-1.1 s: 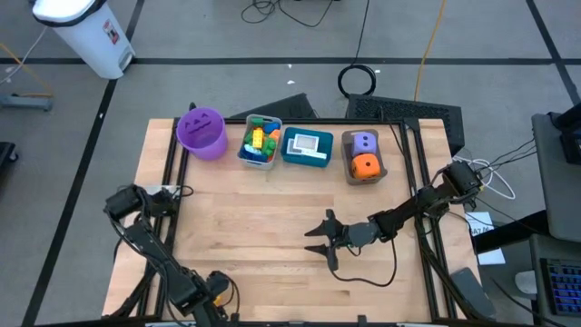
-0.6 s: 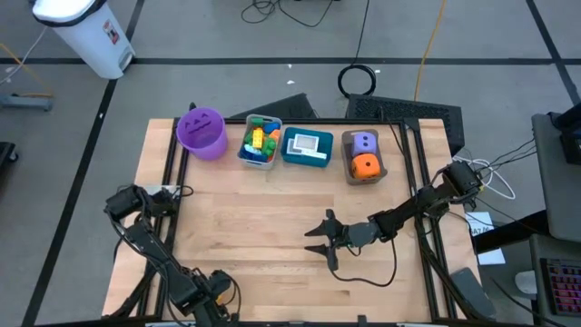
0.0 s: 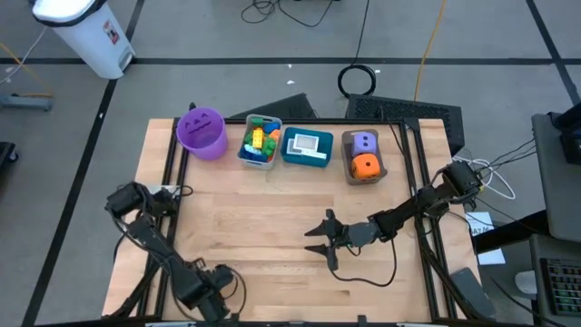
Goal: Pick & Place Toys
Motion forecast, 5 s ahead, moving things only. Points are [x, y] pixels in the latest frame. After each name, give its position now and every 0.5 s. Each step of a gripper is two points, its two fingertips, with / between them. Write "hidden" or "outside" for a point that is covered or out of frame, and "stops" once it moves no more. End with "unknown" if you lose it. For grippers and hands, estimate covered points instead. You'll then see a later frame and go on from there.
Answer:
robot's left gripper: [207, 286]/[211, 295] [222, 232]/[227, 241] [242, 155]/[248, 163] [263, 124]/[269, 130] [265, 119]/[270, 126] [271, 107]/[278, 119] [246, 117]/[247, 132] [222, 143]/[222, 159] [221, 160]/[218, 175] [227, 164]/[225, 175] [226, 158]/[227, 159]
robot's right gripper: [304, 247]/[304, 236] [304, 246]/[304, 235] [303, 246]/[303, 235] [303, 246]/[303, 235] [303, 241]/[303, 229] [302, 234]/[303, 222] [321, 206]/[322, 192] [359, 193]/[359, 179] [368, 202]/[367, 189] [366, 205]/[365, 197] [364, 195]/[364, 195]

